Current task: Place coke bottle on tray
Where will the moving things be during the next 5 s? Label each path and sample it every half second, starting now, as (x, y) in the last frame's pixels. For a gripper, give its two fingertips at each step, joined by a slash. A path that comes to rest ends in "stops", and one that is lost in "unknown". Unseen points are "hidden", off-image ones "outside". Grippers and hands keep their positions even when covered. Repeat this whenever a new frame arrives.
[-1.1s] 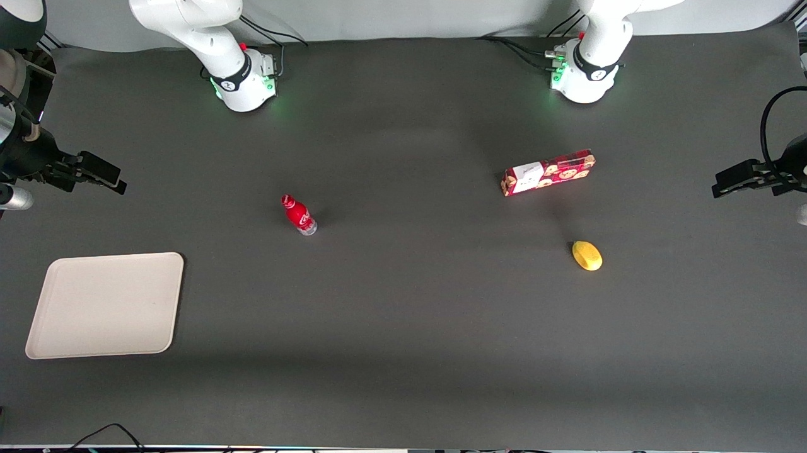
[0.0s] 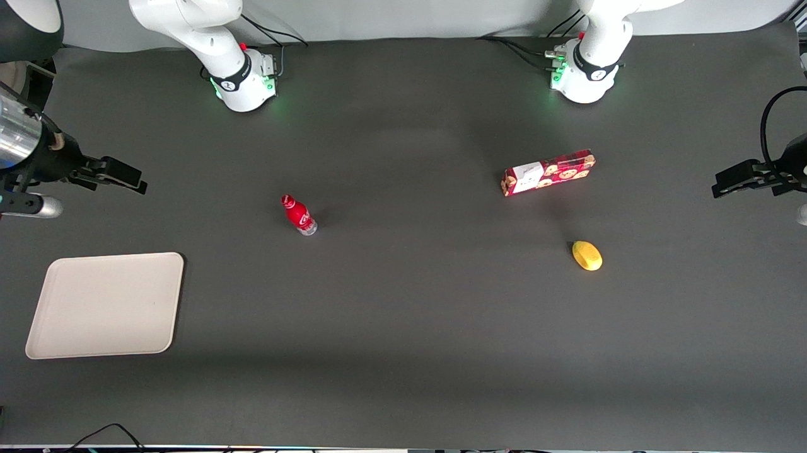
red coke bottle: (299, 215) (299, 215) (299, 215) (299, 215) (299, 215) (299, 215) (299, 215) (299, 216) (274, 218) (222, 220) (171, 222)
left gripper: (145, 191)/(140, 175) (204, 194)/(201, 179) (263, 197)/(263, 184) (297, 200)/(299, 187) (302, 202)/(305, 190) (307, 204)/(311, 192) (308, 205)/(312, 193) (305, 204)/(308, 194) (276, 204)/(278, 195) (220, 205)/(222, 194) (165, 206)/(166, 193)

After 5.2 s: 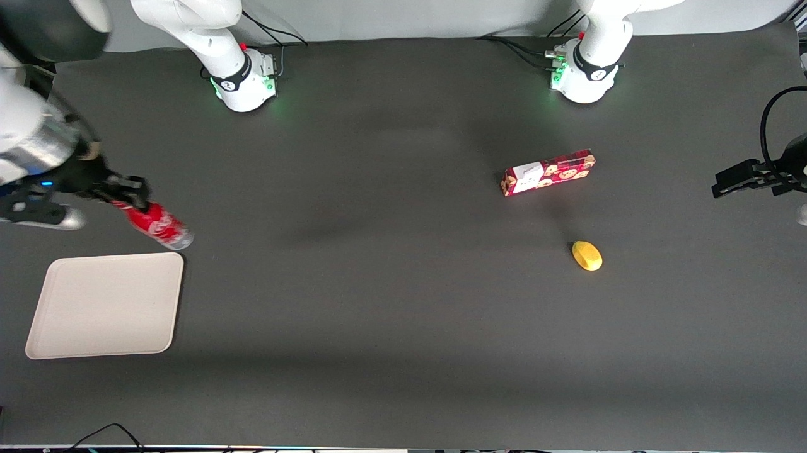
red coke bottle: (154, 223) (105, 250) (56, 276) (19, 299) (35, 303) stops
left gripper: (146, 206)/(148, 193) outside outside outside (14, 298)/(16, 288) (12, 295)/(15, 285) (7, 302)/(9, 288) (3, 313)/(3, 291) (41, 310)/(36, 284) (114, 269)/(110, 252) (153, 237)/(148, 220)

